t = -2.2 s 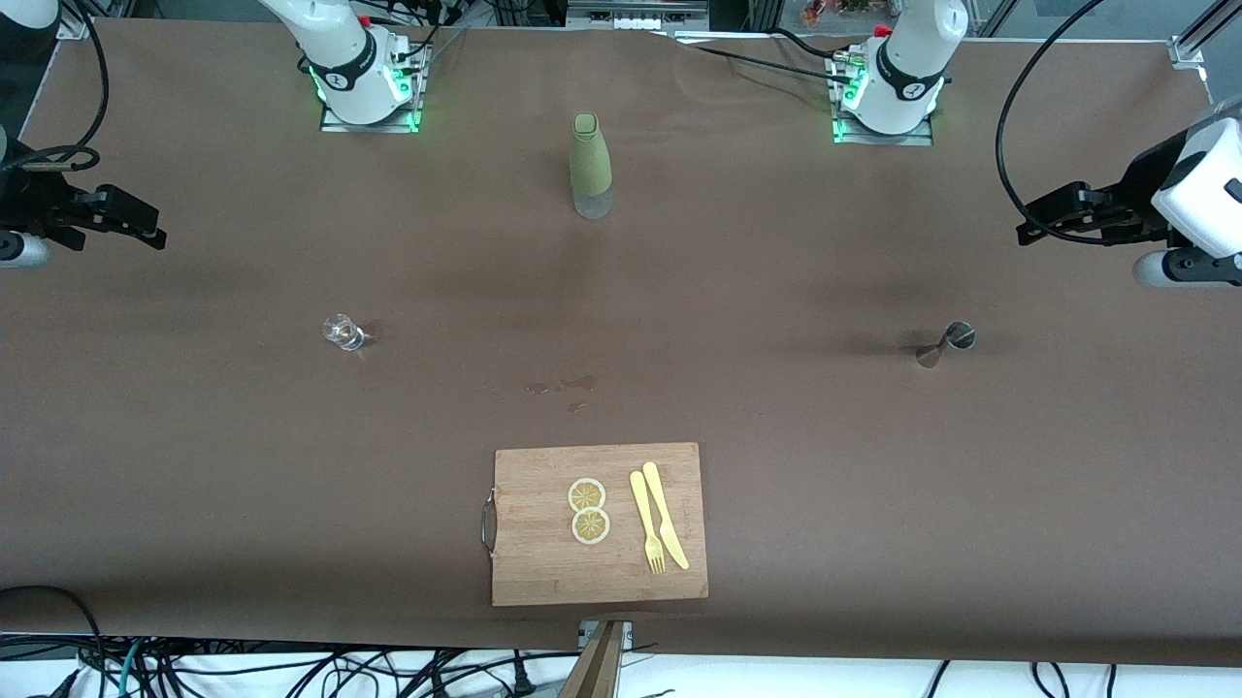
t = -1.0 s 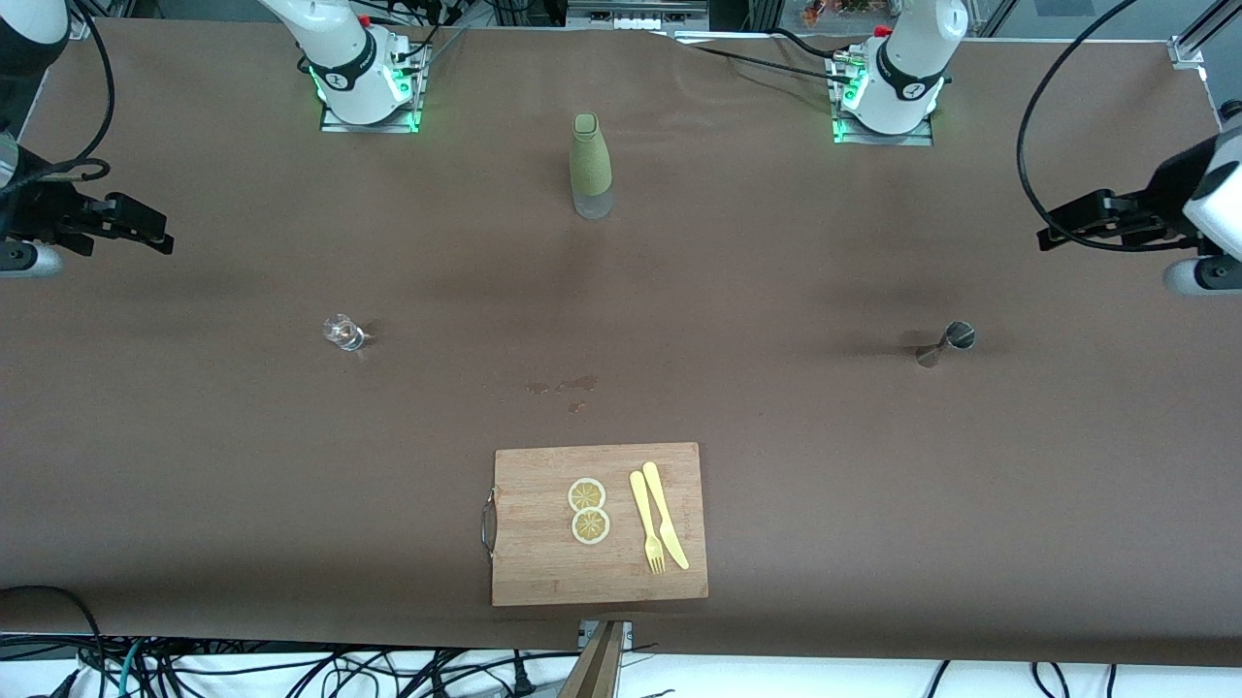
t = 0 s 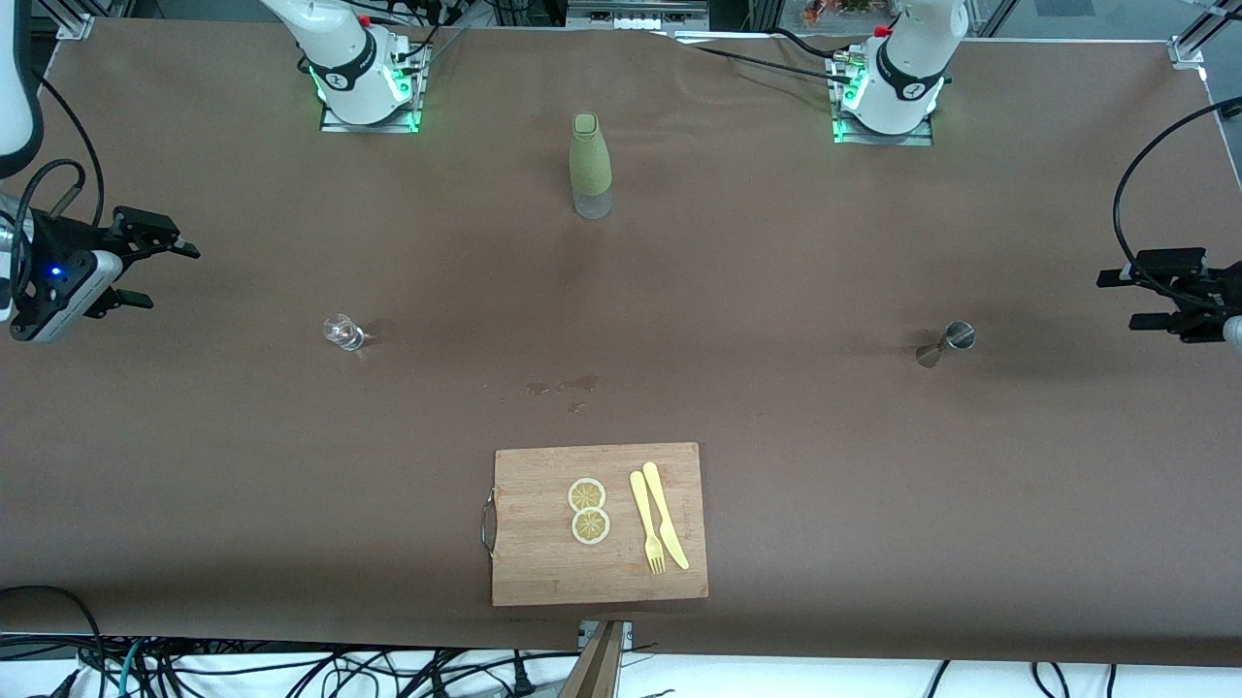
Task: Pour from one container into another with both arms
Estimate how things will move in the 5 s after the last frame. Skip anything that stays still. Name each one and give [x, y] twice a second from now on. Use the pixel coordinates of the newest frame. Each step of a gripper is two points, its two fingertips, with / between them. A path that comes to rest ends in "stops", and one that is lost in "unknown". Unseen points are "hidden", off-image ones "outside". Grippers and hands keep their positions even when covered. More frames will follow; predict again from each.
small clear glass: [345, 334] [345, 334] [345, 334] [345, 334] [345, 334] [344, 333] [342, 332] [341, 332] [370, 336] [423, 342] [480, 350]
robot's left gripper: [1099, 281]/[1128, 321] [1066, 299]/[1064, 351] [1027, 309]/[1021, 362] [995, 322]/[996, 373] [982, 326]/[988, 375] [951, 321]/[955, 369] [933, 324]/[936, 372] [933, 325]/[937, 372] [931, 334]/[933, 363] [931, 343]/[932, 353] [931, 342]/[931, 353]
robot's right gripper: [150, 301]/[193, 255] [196, 331]/[210, 275] [271, 347]/[271, 294] [295, 346]/[310, 298] [327, 352]/[346, 306] [350, 359]/[369, 315] [360, 352]/[369, 333] [364, 348]/[367, 341] [393, 352]/[396, 344] [457, 351]/[459, 343] [520, 356]/[520, 347]

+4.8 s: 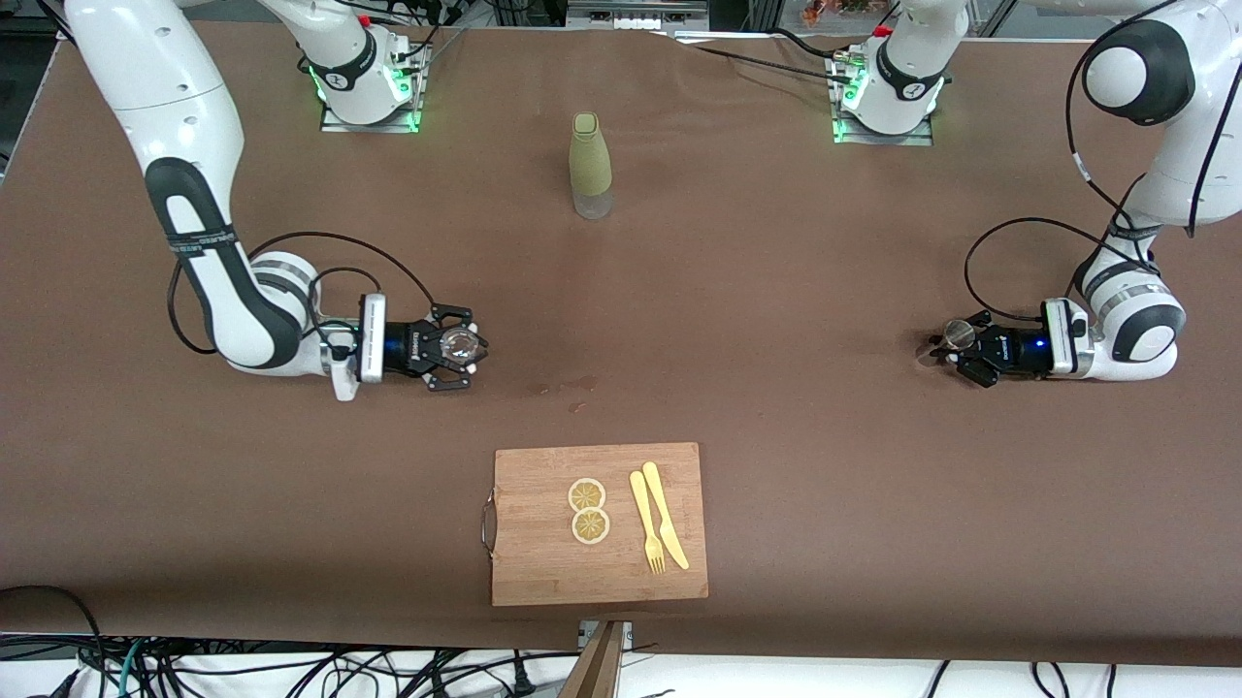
small clear glass: [460, 347] [506, 353] [561, 357] [600, 355] [628, 348] [646, 341] stops
metal jigger: [945, 345] [945, 345] [884, 360] [806, 364] [718, 360] [678, 360] [672, 359] stops
robot's left gripper: [931, 342]/[931, 353] [930, 343]/[931, 354] [894, 356]/[894, 367] [772, 363]/[770, 374] [693, 356]/[691, 368] [666, 355]/[664, 367] [659, 353]/[657, 365] stops
robot's right gripper: [495, 354]/[495, 345] [542, 358]/[541, 349] [594, 367]/[594, 358] [631, 369]/[632, 359] [652, 362]/[654, 352] [665, 355]/[667, 346] [663, 355]/[664, 346] [657, 357]/[659, 348] [652, 358]/[653, 350] stops

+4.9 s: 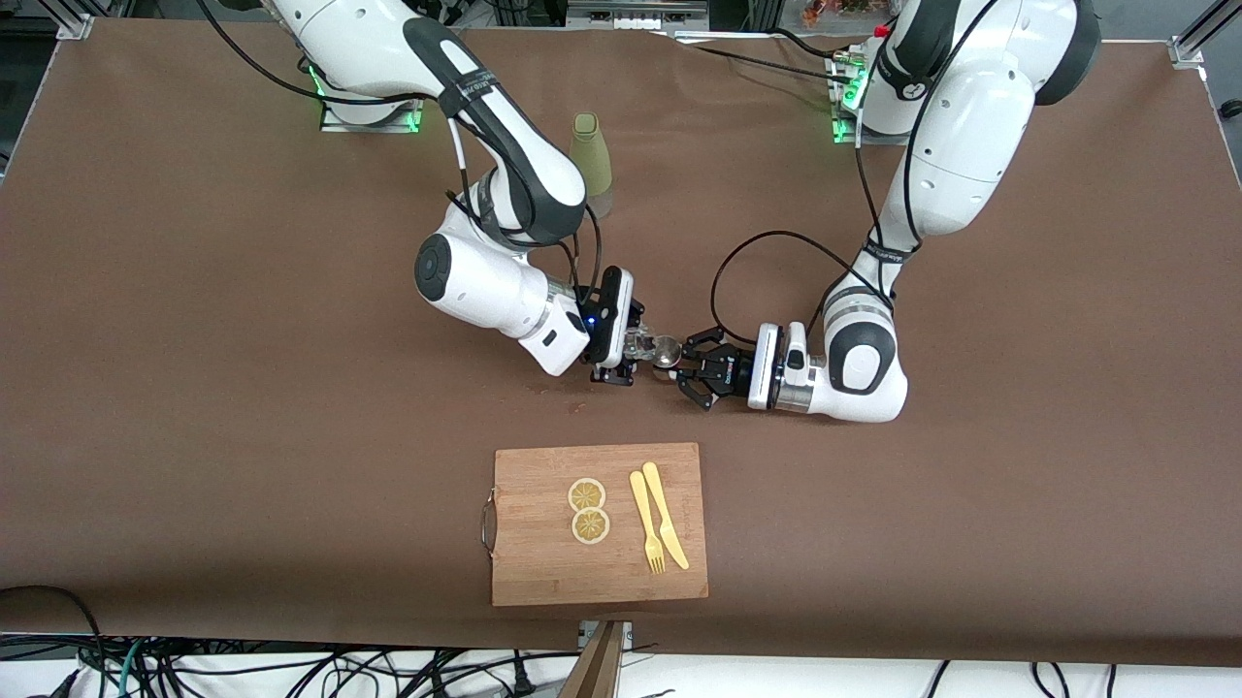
small clear glass: [642, 349] [642, 349] [641, 346] [643, 338] [628, 334] [541, 354] [453, 374] [396, 391] [357, 406] [358, 404] [372, 396]
metal jigger: [668, 359] [668, 359] [668, 359] [668, 360] [685, 364] [761, 369] [836, 374] [892, 367] [936, 354] [953, 348] [954, 347]
robot's left gripper: [655, 354]/[653, 365] [655, 354]/[653, 365] [655, 354]/[653, 366] [655, 354]/[652, 366] [661, 360]/[659, 372] [704, 382]/[703, 394] [810, 379]/[810, 390] [891, 363]/[891, 375] [933, 351]/[934, 361] [935, 346]/[936, 357] [940, 337]/[943, 366]
robot's right gripper: [645, 360]/[646, 351] [646, 359]/[647, 350] [646, 360]/[647, 351] [652, 357]/[654, 348] [652, 347]/[654, 337] [590, 350]/[591, 340] [490, 377]/[491, 367] [401, 412]/[402, 402] [369, 420]/[371, 412] [395, 411]/[396, 403] [406, 402]/[407, 394]

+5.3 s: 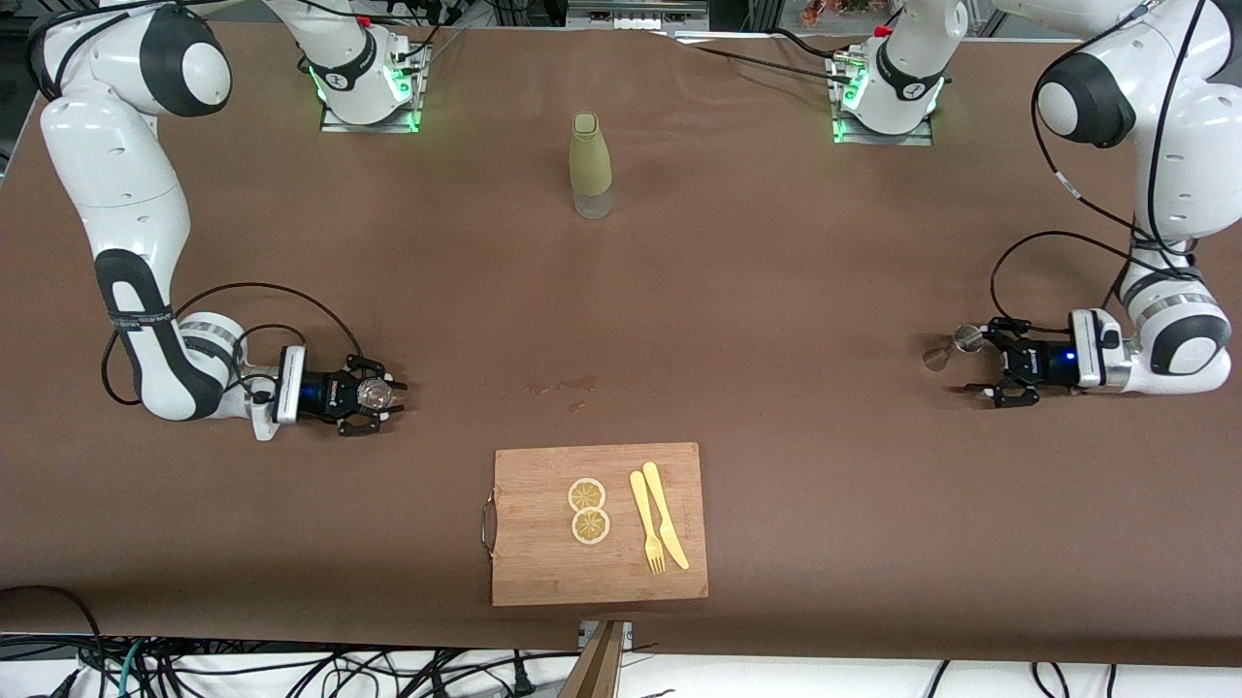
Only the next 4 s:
robot's left gripper: [960, 339]/[964, 386] [1005, 331]/[1000, 384] [1021, 326]/[1022, 373] [1017, 311]/[1038, 352] [1039, 287]/[1080, 339] [1064, 282]/[1124, 322] [1014, 252]/[1091, 266] [1012, 230]/[1091, 238] [1025, 212]/[1106, 215]
robot's right gripper: [404, 406]/[406, 388] [374, 422]/[381, 373] [333, 412]/[338, 362] [281, 403]/[283, 349] [205, 373]/[215, 321] [118, 300]/[149, 250] [101, 232]/[165, 207] [107, 231]/[176, 235] [98, 231]/[168, 238]

